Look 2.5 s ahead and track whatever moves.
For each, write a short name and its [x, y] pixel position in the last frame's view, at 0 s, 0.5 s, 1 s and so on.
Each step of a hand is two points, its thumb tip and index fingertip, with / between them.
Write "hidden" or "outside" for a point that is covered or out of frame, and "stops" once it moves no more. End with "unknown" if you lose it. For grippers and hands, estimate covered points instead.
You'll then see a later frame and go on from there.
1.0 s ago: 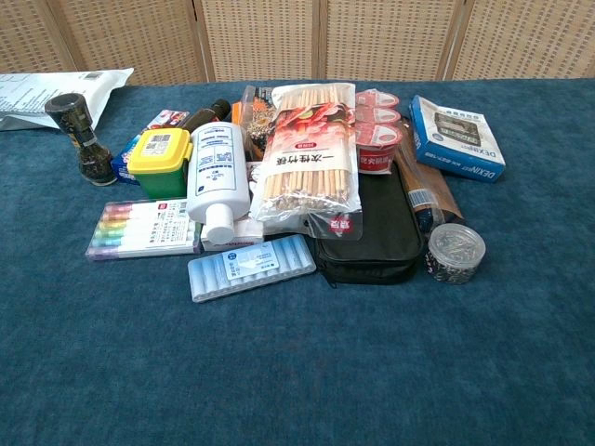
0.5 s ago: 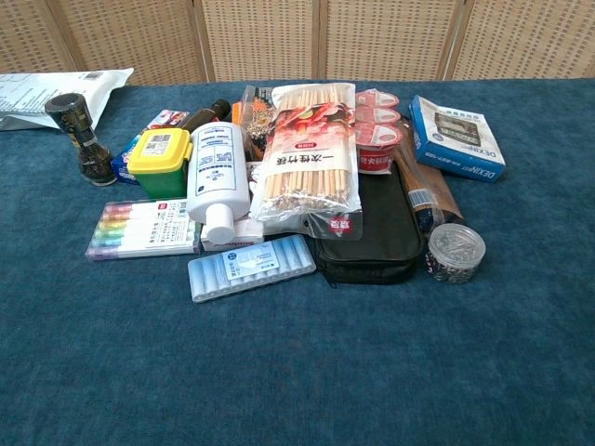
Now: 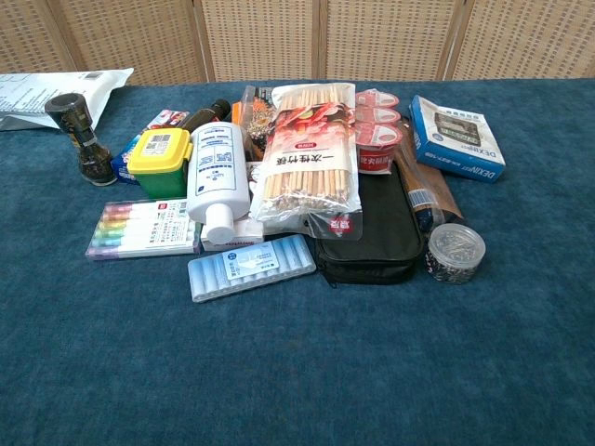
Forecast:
glass pepper grinder with black cap: [83, 140] [86, 140] [85, 143] [64, 141] [36, 123] hidden
five-fingered robot hand: outside [40, 139]/[49, 87] [95, 131]/[102, 102] [86, 110]/[98, 109] [60, 79]/[74, 79] outside

